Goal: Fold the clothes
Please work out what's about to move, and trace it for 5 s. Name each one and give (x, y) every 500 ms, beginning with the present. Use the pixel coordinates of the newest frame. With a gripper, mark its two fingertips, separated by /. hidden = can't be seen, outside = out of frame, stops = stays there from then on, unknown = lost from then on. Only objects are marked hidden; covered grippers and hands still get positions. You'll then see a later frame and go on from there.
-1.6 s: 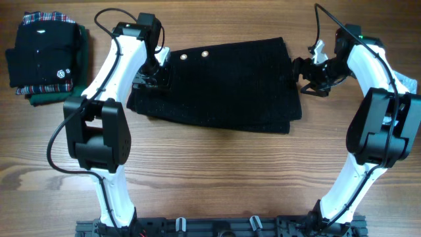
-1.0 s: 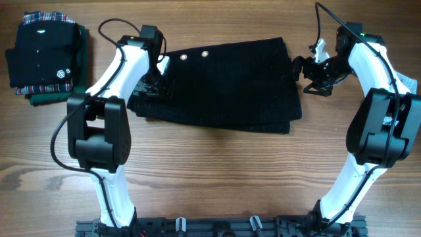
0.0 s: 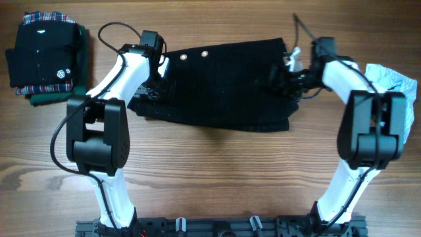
black buttoned garment: (222, 86) (233, 84) (244, 82) (254, 81) (252, 83) (232, 84) (213, 85) (230, 81) (266, 78) (270, 80) (239, 80)
robot's left gripper: (149, 95)/(169, 98) (148, 95)/(168, 98) (160, 95)/(179, 97) (163, 95)/(182, 95) (162, 95)/(180, 95) (151, 71)/(171, 71) (150, 71)/(170, 71) (150, 71)/(170, 71) (150, 72)/(170, 72) (149, 68)/(170, 68) (149, 65)/(170, 65)
robot's right gripper: (256, 83)/(272, 94) (258, 92)/(260, 93) (283, 91)/(284, 93) (313, 67)/(315, 69) (290, 76)/(292, 77) (249, 79)/(251, 79) (222, 81)/(224, 80) (266, 63)/(269, 63) (316, 64)/(319, 65) (315, 67)/(317, 68) (217, 79)/(240, 71)

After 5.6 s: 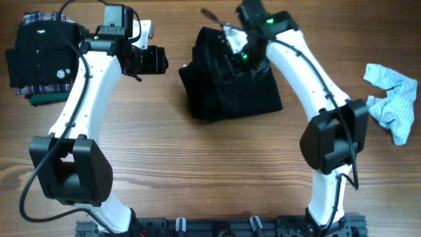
black buttoned garment: (232, 75) (232, 74) (232, 74) (232, 74) (232, 74) (232, 74) (232, 75) (227, 75) (212, 78) (210, 80) (217, 75)
robot's left gripper: (145, 64)/(166, 64) (158, 66)/(180, 67) (159, 71)/(181, 72) (166, 80)/(186, 80) (178, 81)/(197, 80) (179, 81)/(197, 80) (179, 80)/(197, 79) (172, 78)/(190, 76) (161, 76)/(179, 73) stops
robot's right gripper: (220, 78)/(246, 70) (264, 60)/(292, 61) (275, 70)/(300, 73) (272, 73)/(295, 75) (267, 81)/(288, 83) (261, 87)/(280, 91) (256, 72)/(270, 79) (252, 71)/(262, 79) (238, 86)/(239, 86) (240, 86)/(241, 86) (247, 78)/(248, 78)

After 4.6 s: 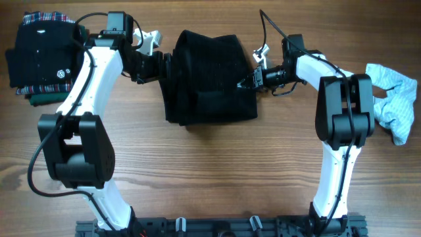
black buttoned garment: (210, 80) (219, 74) (255, 63) (310, 51) (293, 57) (276, 63) (253, 63) (284, 47) (360, 46) (324, 40) (316, 38)
robot's left gripper: (161, 76)/(179, 72) (163, 76)/(181, 73) (162, 73)/(181, 71) (156, 71)/(174, 67) (147, 69)/(165, 64) (140, 69)/(157, 63) (119, 60)/(137, 54) stops
robot's right gripper: (241, 86)/(242, 86) (249, 73)/(250, 73) (276, 59)/(278, 59) (325, 40)/(328, 40) (339, 41)/(343, 41) (280, 55)/(284, 54) (254, 57)/(257, 55) (306, 36)/(310, 35) (369, 30)/(374, 30) (287, 44)/(290, 42) (321, 27)/(325, 26)

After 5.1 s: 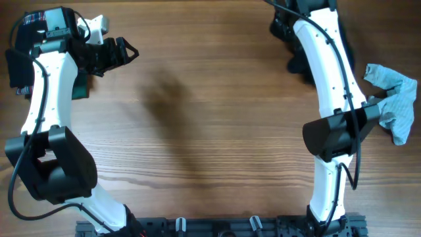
black buttoned garment: (314, 38) (317, 28) (299, 43) (274, 56) (253, 67) (253, 67) (253, 67) (253, 67) (253, 68) (253, 68) (257, 68)
robot's left gripper: (118, 61)/(137, 54) (118, 61)/(137, 54) (118, 60)/(137, 53) (118, 59)/(137, 52) (118, 59)/(137, 52) (143, 55)/(162, 52) (180, 58)/(192, 57) (191, 51)/(200, 52) (198, 52)/(208, 53) (185, 69)/(206, 63) (190, 74)/(212, 64)
robot's right gripper: (332, 20)/(335, 19) (331, 3)/(335, 1) (308, 27)/(311, 25) (246, 54)/(262, 38) (199, 89)/(221, 65) (241, 47)/(257, 45) (259, 53)/(259, 53) (255, 86)/(256, 86) (252, 94)/(253, 94) (243, 55)/(268, 57) (248, 51)/(274, 52)

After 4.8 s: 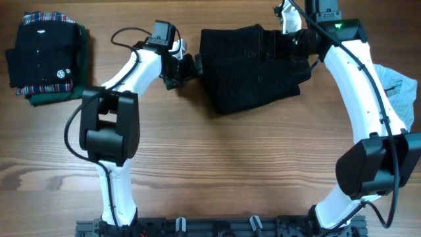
black buttoned garment: (253, 68) (263, 69) (274, 71) (278, 71) (222, 42) (223, 43) (186, 24) (139, 12) (95, 1) (36, 3) (29, 3)
robot's left gripper: (185, 81)/(208, 71) (204, 69)/(221, 60) (233, 76)/(243, 70) (239, 77)/(240, 77) (190, 58)/(191, 56) (199, 60)/(199, 59) (155, 15)/(155, 15) outside outside outside outside
robot's right gripper: (248, 50)/(274, 52) (249, 51)/(275, 52) (254, 44)/(281, 45) (254, 44)/(281, 45) (259, 49)/(288, 49) (255, 45)/(284, 43) (255, 46)/(284, 43) (255, 46)/(284, 44) (255, 48)/(284, 46) stops

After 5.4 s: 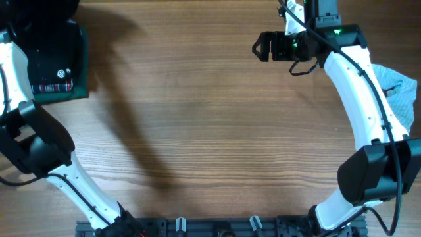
black buttoned garment: (38, 10) (41, 21) (45, 33) (46, 38) (45, 41) stops
robot's left gripper: outside (17, 8)/(17, 7) (30, 52)/(30, 51) (23, 86)/(28, 73) (14, 87)/(22, 69) outside (16, 23)/(16, 23) (23, 57)/(23, 57) (30, 76)/(31, 76) (30, 66)/(30, 66) (36, 30)/(44, 25)
robot's right gripper: (255, 49)/(284, 49) (254, 44)/(283, 44) (254, 40)/(283, 39) stops

